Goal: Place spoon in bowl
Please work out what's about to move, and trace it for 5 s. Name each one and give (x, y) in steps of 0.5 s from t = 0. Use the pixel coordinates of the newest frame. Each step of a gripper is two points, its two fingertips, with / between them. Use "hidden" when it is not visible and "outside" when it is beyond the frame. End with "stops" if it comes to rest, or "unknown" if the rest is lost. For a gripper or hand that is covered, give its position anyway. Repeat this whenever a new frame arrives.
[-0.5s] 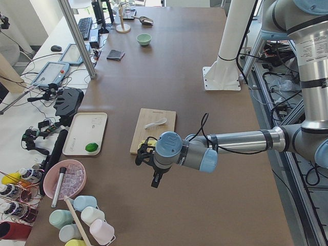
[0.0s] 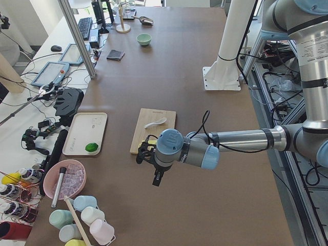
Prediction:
light green bowl: (144, 39) (144, 39) (144, 39) (144, 39) (144, 39) (144, 39) (144, 40) (143, 42) (147, 51) (154, 62) (160, 74)
left gripper: (154, 184)/(157, 186) (154, 185)/(158, 186) (155, 186)/(158, 187) (154, 186)/(158, 187) (153, 183)/(157, 184) (152, 180)/(156, 181) (151, 176)/(154, 177) (148, 168)/(152, 168) (149, 157)/(153, 156) (151, 144)/(154, 144) (153, 131)/(156, 131)
right gripper: outside outside outside outside outside outside (145, 37)/(146, 35) (145, 39)/(146, 37) (149, 48)/(150, 45) (156, 59)/(157, 57) (163, 70)/(164, 68)

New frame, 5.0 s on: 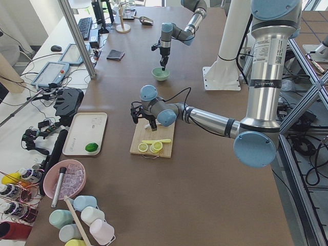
white spoon: (156, 123) (156, 123) (156, 123) (157, 111) (158, 91) (159, 82) (159, 80) stops
left gripper: (153, 131)/(156, 130) (153, 130)/(156, 129) (153, 129)/(156, 128) (153, 116)/(156, 115) (155, 95)/(157, 94) (154, 88)/(157, 87) (152, 87)/(154, 87) (150, 87)/(152, 87) (146, 123)/(149, 124) (141, 160)/(145, 162) (145, 167)/(149, 168)
right gripper: (163, 71)/(164, 69) (163, 67)/(165, 64) (163, 63)/(167, 59) (162, 55)/(166, 52) (159, 45)/(162, 42) (158, 39)/(161, 36) (159, 35)/(162, 32) (160, 32)/(162, 28) outside outside outside

